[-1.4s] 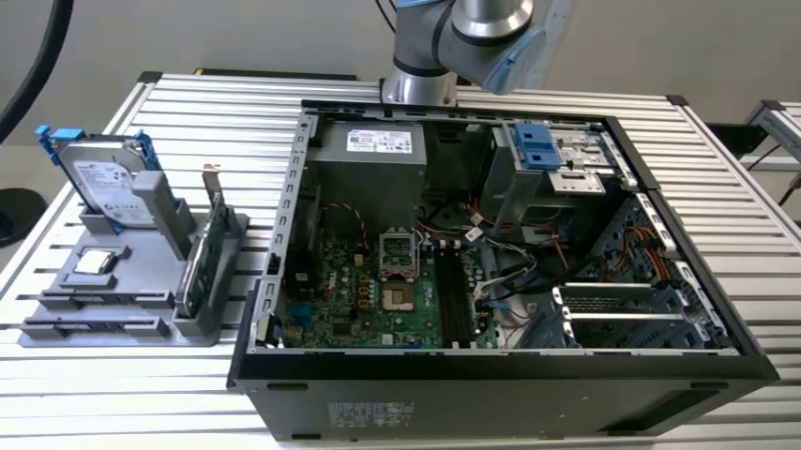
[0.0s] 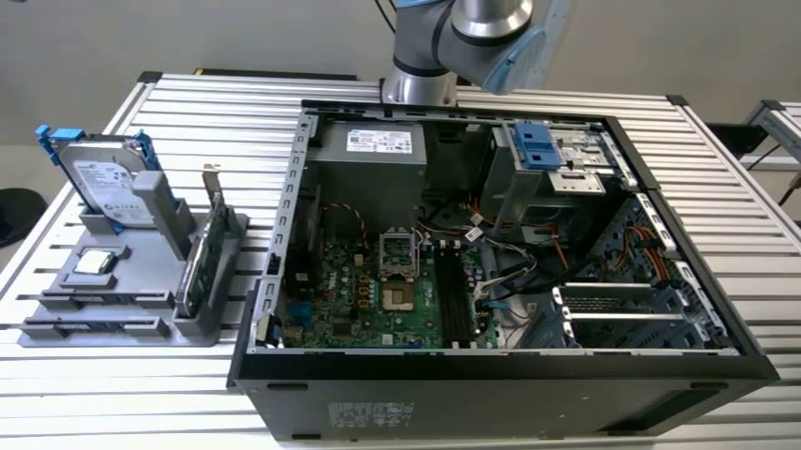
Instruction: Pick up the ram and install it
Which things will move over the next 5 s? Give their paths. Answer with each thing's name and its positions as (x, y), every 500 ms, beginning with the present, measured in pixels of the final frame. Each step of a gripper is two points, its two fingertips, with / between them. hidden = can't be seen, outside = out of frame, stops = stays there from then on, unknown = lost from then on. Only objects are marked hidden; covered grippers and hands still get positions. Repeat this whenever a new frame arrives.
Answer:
gripper: outside outside outside outside/(16, 191) outside/(16, 191) outside/(16, 191) outside/(19, 193) outside/(20, 190) outside/(18, 188) stops

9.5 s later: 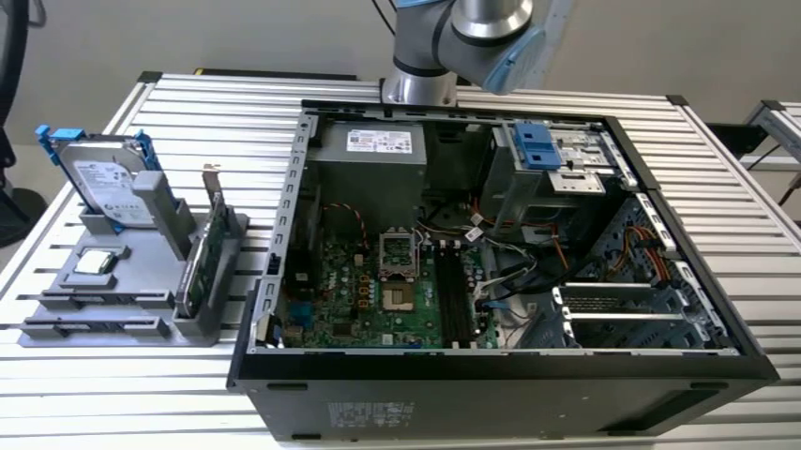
gripper: outside/(22, 200) outside/(23, 201) outside/(24, 202) outside/(25, 204) outside/(26, 205) outside/(28, 207) outside/(29, 208) outside/(30, 209) stops

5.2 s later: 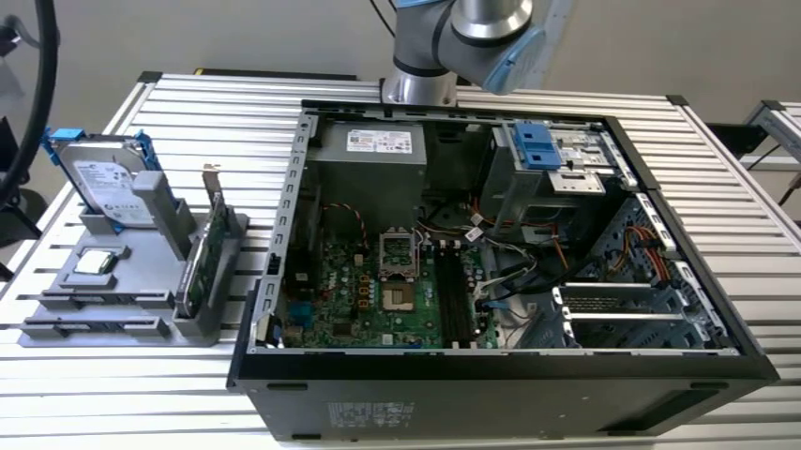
gripper: outside/(34, 214) outside/(35, 216) outside/(37, 218) outside/(39, 220) outside/(41, 222) outside/(43, 224) outside/(45, 226) outside/(46, 228) outside/(48, 229) stops

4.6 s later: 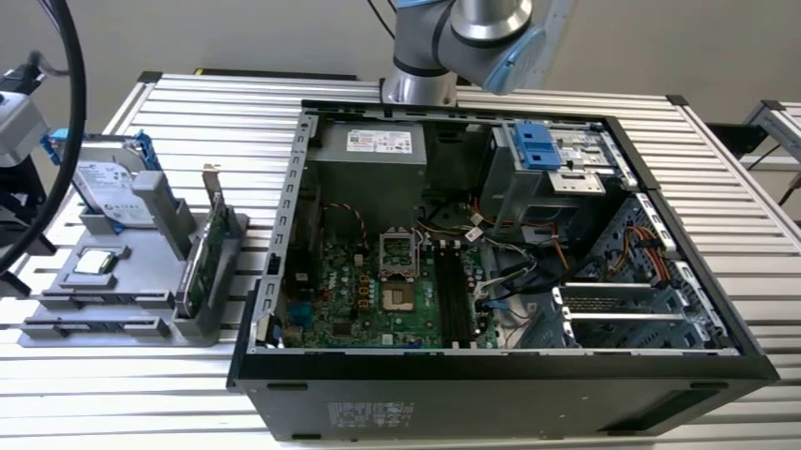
gripper: outside/(50, 232) outside/(51, 233) (1, 320)/(53, 235) (3, 321)/(54, 237) (4, 323)/(55, 238) (6, 324)/(56, 239) (7, 325)/(57, 240) (9, 326)/(58, 242) stops

